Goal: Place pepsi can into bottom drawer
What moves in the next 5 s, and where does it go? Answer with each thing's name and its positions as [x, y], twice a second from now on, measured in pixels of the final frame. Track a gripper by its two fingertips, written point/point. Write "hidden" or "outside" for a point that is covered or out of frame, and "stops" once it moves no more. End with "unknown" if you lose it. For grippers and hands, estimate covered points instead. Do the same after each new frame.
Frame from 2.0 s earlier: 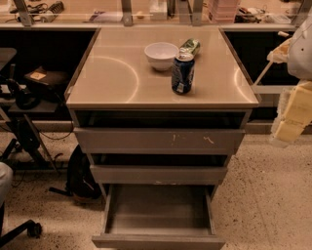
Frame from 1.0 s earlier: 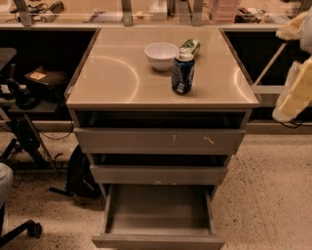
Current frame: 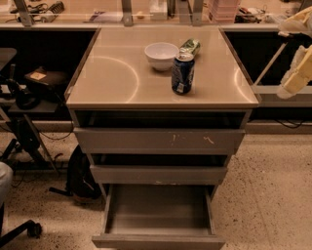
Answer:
robot gripper: [282, 94]/[279, 27] [258, 79]/[256, 19] [234, 63]/[234, 12] [236, 57]/[239, 5] [231, 60]/[235, 11] [220, 67]/[225, 23] [204, 82]/[205, 46] [199, 85]/[201, 50] [193, 89]/[195, 56] [188, 89]/[190, 60] [182, 85]/[186, 65]

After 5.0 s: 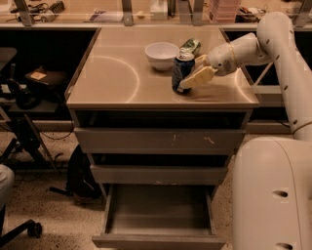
blue pepsi can: [183, 74] [183, 73] [194, 60] [212, 41] [230, 22] [222, 33] [212, 45] [213, 86] [214, 127] [211, 129] [209, 146]
robot gripper: [182, 85]/[186, 65] [182, 84]/[186, 67] [192, 73]/[197, 54] [208, 58]/[215, 35] [224, 42]/[233, 16] [216, 56]/[226, 28] [206, 72]/[216, 44] [208, 108]/[217, 83] [211, 144]/[218, 123] [208, 145]/[215, 124] [207, 162]/[213, 143]

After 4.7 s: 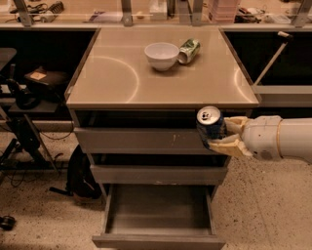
blue pepsi can: [212, 128] [208, 156] [203, 185] [200, 205] [201, 205] [196, 202] [192, 203] [190, 208] [188, 214] stops
robot gripper: [209, 145]/[215, 124] [206, 171]/[212, 152] [201, 198]/[206, 182] [197, 217]/[202, 202] [197, 216]/[202, 202] [193, 213]/[198, 200] [189, 213]/[194, 201] [188, 219]/[192, 207] [186, 224]/[191, 212] stops

